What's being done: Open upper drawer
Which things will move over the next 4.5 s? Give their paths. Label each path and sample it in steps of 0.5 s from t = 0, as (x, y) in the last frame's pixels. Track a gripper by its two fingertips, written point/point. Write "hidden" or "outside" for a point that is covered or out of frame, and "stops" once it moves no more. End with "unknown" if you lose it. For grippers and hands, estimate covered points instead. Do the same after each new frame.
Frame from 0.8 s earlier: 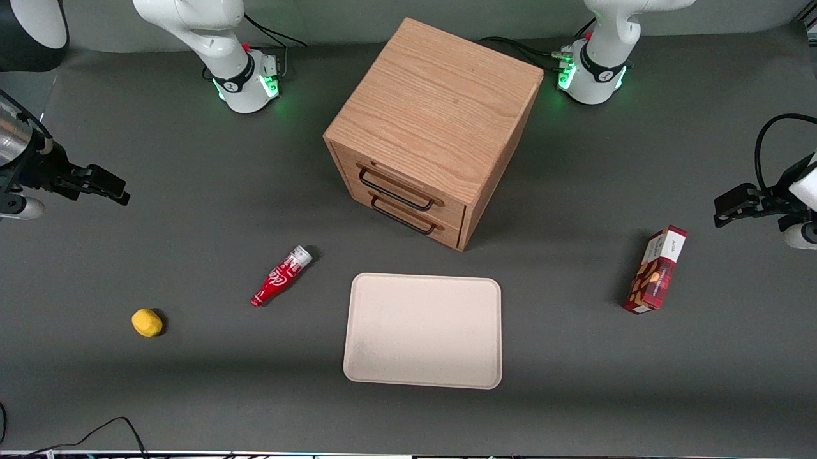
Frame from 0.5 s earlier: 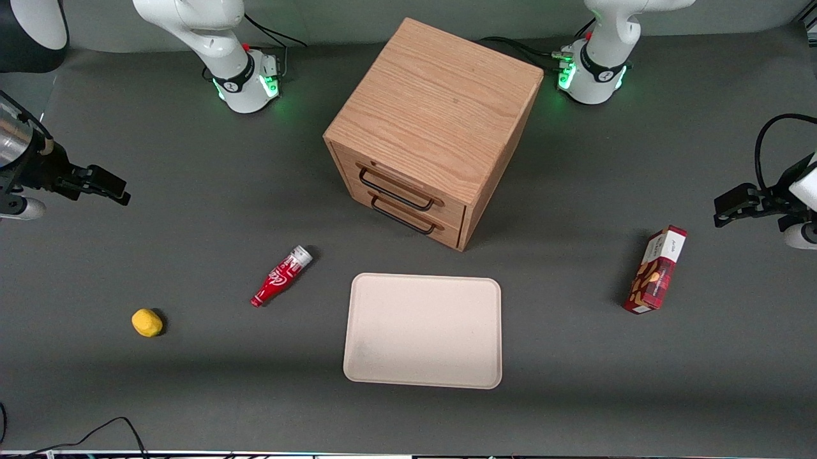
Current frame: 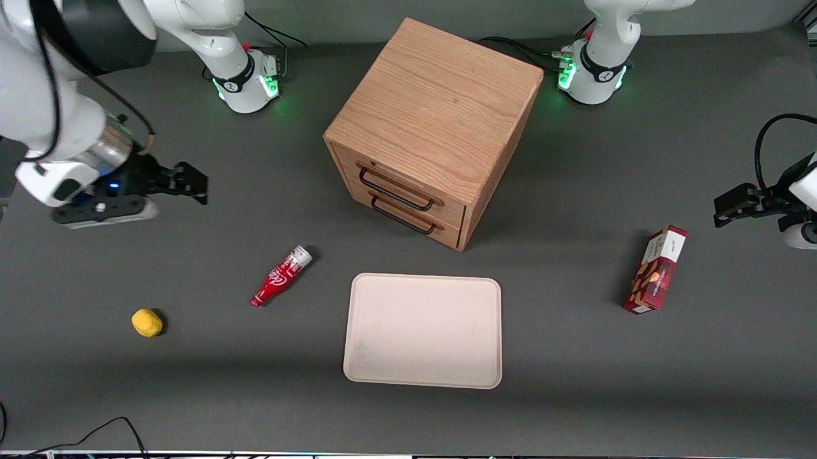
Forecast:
wooden upper drawer with black handle: (424, 140) (424, 140) (424, 140) (424, 140) (424, 140) (407, 169) (381, 210) (366, 233) stops
gripper: (155, 207)/(203, 201) (276, 218)/(318, 196) (346, 210)/(379, 180) (361, 214)/(390, 184) (368, 224)/(395, 194) (349, 253)/(375, 221) (308, 306)/(337, 273) (277, 331)/(310, 300) (275, 332)/(309, 303) (216, 336)/(257, 305)

